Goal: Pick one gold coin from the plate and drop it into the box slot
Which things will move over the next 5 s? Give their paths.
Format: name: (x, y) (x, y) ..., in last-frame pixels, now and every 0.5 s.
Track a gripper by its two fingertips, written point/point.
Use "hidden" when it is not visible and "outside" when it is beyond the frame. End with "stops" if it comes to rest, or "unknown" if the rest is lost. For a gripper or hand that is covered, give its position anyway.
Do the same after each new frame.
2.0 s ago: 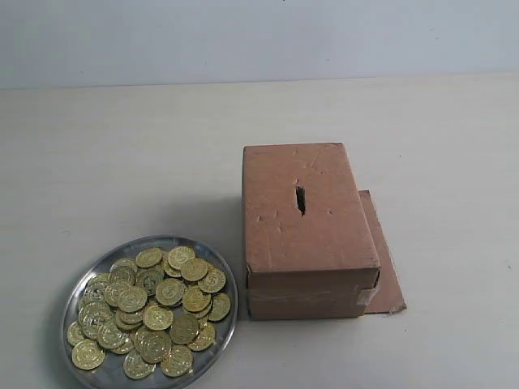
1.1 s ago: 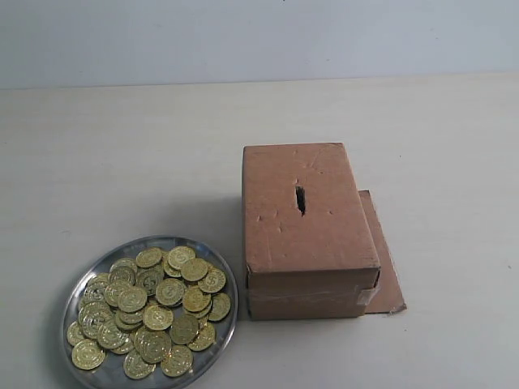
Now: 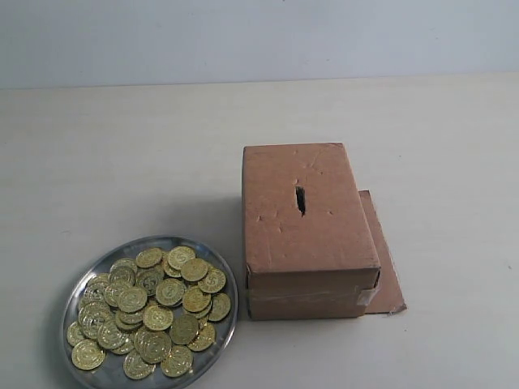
robot's left gripper: outside (79, 190)/(79, 190) (130, 310)/(129, 311) (162, 296)/(98, 336) (112, 239)/(103, 288) (116, 263)/(99, 308) (144, 275)/(100, 317) (157, 261)/(111, 294) (158, 271)/(109, 301) (163, 288)/(113, 316) (155, 292)/(120, 312)
robot's right gripper: outside outside (426, 206)/(426, 206) (426, 204)/(426, 204) stops

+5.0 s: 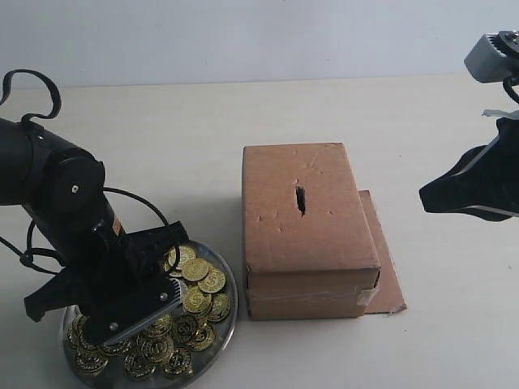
gold coin: hidden hidden hidden hidden hidden (157, 193) (156, 178) (155, 172) (159, 168) (170, 163) (183, 155)
robot's left gripper: (155, 292)/(120, 312) (154, 292)/(120, 311) (153, 291)/(119, 310) (155, 270)/(123, 292) (151, 208)/(132, 244) (161, 171)/(156, 215) (158, 154)/(155, 200) (155, 145)/(153, 193) (168, 140)/(166, 189) (168, 142)/(165, 191) (168, 125)/(162, 212)
robot's right gripper: (423, 202)/(423, 202) (423, 202)/(423, 202) (423, 202)/(423, 202) (423, 201)/(423, 201) (370, 181)/(371, 181) (334, 150)/(334, 150) (199, 172)/(201, 172) (157, 142)/(196, 153) (134, 151)/(177, 161) (143, 163)/(162, 167) (171, 149)/(172, 149)

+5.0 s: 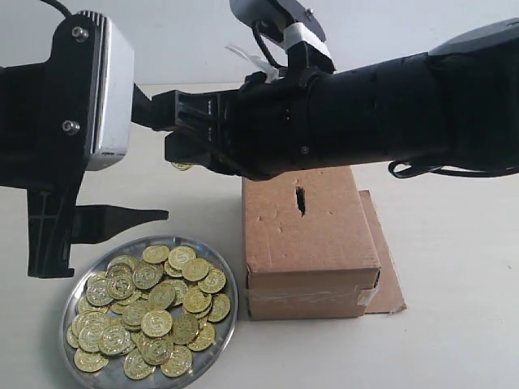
gold coin: (183, 155) (264, 167) (295, 171) hidden hidden hidden hidden hidden hidden hidden hidden
robot's left gripper: (168, 125)/(162, 212) (137, 142)/(144, 225) (142, 160)/(152, 241) (145, 162)/(158, 243) (145, 162)/(158, 243) (132, 182)/(134, 192) (60, 193)/(61, 194) outside/(0, 261) outside stops
robot's right gripper: (171, 149)/(172, 149) (276, 179)/(277, 179) (290, 192)/(291, 192) (295, 193)/(296, 193) (286, 189)/(312, 189) outside outside outside outside outside outside

